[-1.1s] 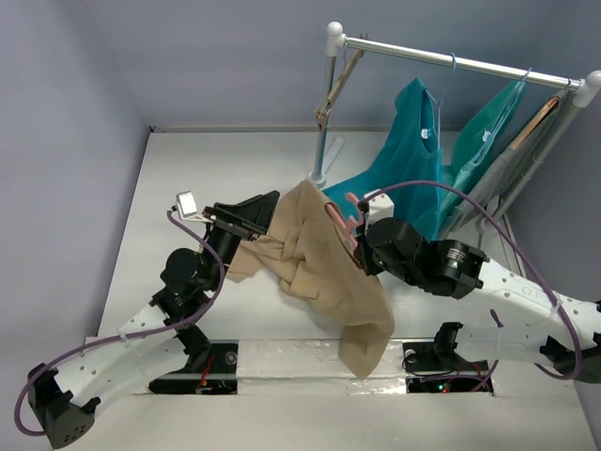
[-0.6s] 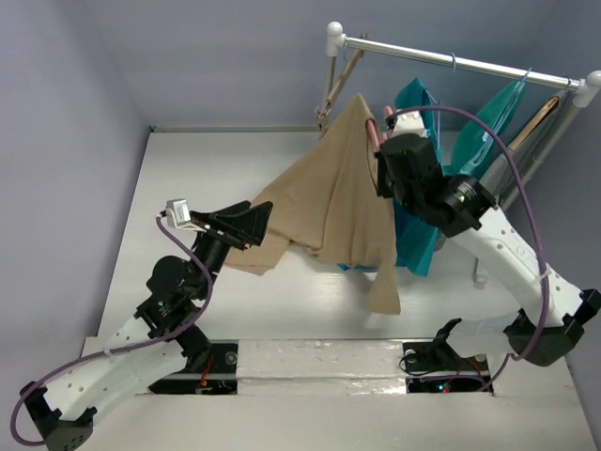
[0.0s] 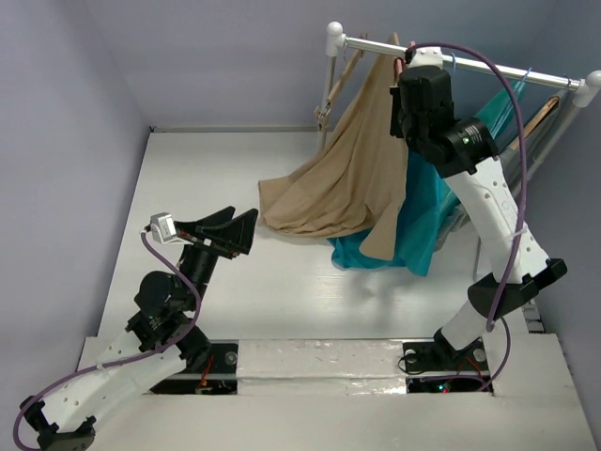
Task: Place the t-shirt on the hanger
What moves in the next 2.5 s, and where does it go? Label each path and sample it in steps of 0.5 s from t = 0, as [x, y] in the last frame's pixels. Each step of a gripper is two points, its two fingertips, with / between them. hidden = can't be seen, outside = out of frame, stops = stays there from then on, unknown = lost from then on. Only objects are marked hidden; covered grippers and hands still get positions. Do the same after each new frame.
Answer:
pink plastic hanger: [400, 66] [406, 62] [397, 67] [400, 78] stops
robot's left gripper: [234, 206]/[257, 208] [233, 206]/[257, 208] [235, 206]/[259, 207] [238, 206]/[264, 206] [249, 204]/[277, 204] [216, 189]/[240, 193]
robot's right gripper: [405, 114]/[405, 114] [409, 105]/[409, 105] [397, 108]/[400, 108] [395, 129]/[433, 130] [433, 195]/[460, 172] [524, 278]/[550, 237]

